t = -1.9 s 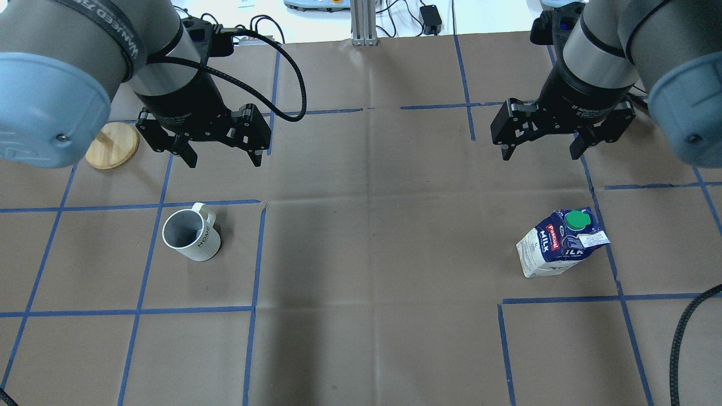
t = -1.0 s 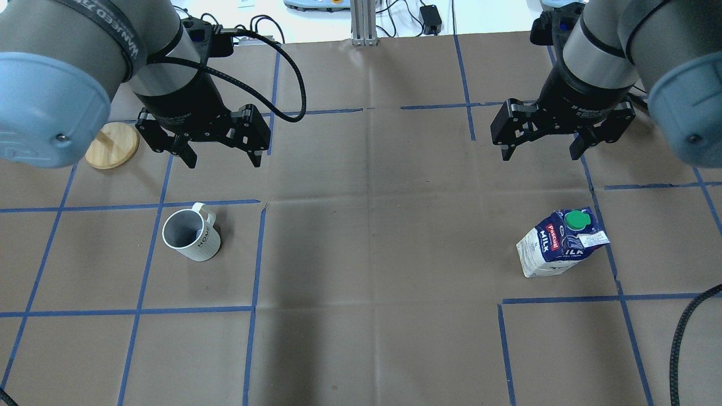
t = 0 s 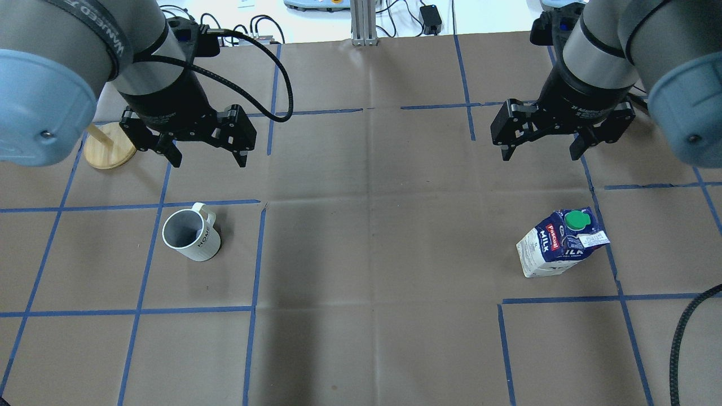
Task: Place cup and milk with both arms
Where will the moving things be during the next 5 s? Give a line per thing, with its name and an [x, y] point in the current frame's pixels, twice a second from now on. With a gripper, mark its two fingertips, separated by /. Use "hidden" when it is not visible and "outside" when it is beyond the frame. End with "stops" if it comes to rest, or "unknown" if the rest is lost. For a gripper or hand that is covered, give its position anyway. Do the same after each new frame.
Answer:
white mug: [192, 233] [192, 233] [192, 233] [192, 233] [192, 233] [192, 233] [191, 231] [191, 228] [197, 210] [230, 161] [274, 128]
robot's left gripper: [183, 163]/[242, 163] [136, 178]/[191, 180] [107, 199]/[156, 200] [116, 225]/[161, 225] [131, 229]/[172, 228] [142, 233]/[179, 231] [153, 237]/[180, 236] [168, 235]/[170, 235] [175, 213]/[176, 213] [204, 159]/[205, 159] [250, 129]/[252, 129]

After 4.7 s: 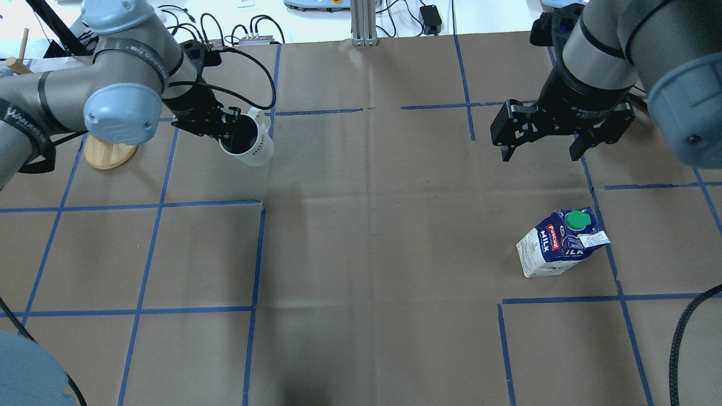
white mug: [247, 138] [293, 121] [330, 110] [337, 117] [342, 124] [345, 130] stops
robot's left gripper: [223, 143]/[225, 143] [270, 119]/[272, 119] [315, 114]/[317, 114] [325, 123]/[327, 123] [327, 131]/[330, 131] [324, 134]/[333, 132] [291, 117]/[331, 112] [230, 122]/[283, 123] [167, 182]/[228, 178] [177, 194]/[237, 188] [180, 195]/[239, 188]
robot's right gripper: [507, 155]/[570, 155] [507, 155]/[570, 155] [508, 155]/[570, 155] [508, 155]/[570, 155] [507, 155]/[570, 154] [509, 154]/[572, 154] [534, 150]/[596, 144] [603, 159]/[663, 151] [589, 196]/[647, 193] [573, 204]/[629, 206] [562, 208]/[614, 212]

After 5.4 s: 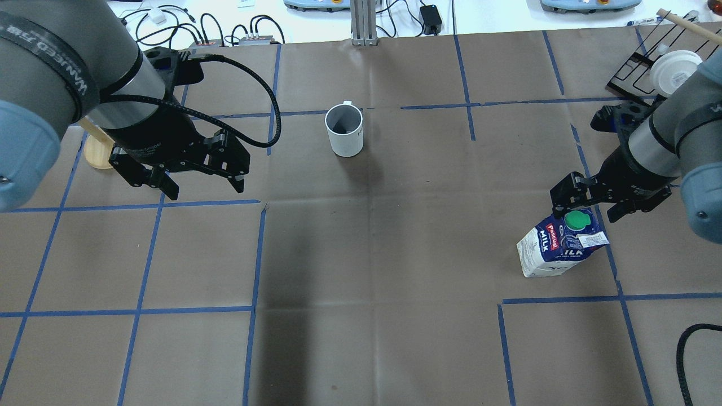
blue and white milk carton: [560, 242] [560, 242] [562, 240] [570, 216] [574, 173] [510, 125] [435, 100] [394, 110] [387, 114] stops
robot's left gripper: [179, 193]/[239, 187] [179, 193]/[238, 186] [176, 194]/[236, 187] [173, 184]/[233, 178] [163, 183]/[224, 177] stops
robot's right gripper: [553, 220]/[603, 224] [550, 228]/[598, 231] [560, 231]/[587, 232] [573, 204]/[601, 205] [574, 147]/[604, 147] [501, 91]/[529, 90] [412, 74]/[437, 73] [378, 91]/[401, 90] [375, 99]/[398, 98] [373, 82]/[417, 82] [423, 58]/[474, 55]

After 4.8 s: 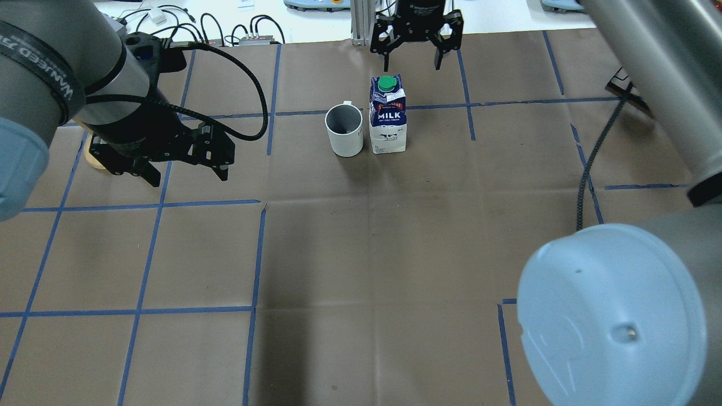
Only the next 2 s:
robot's right gripper: [398, 64]/[446, 62] [477, 68]/[533, 64] [500, 130]/[561, 130] [502, 158]/[563, 160] [502, 158]/[563, 160]

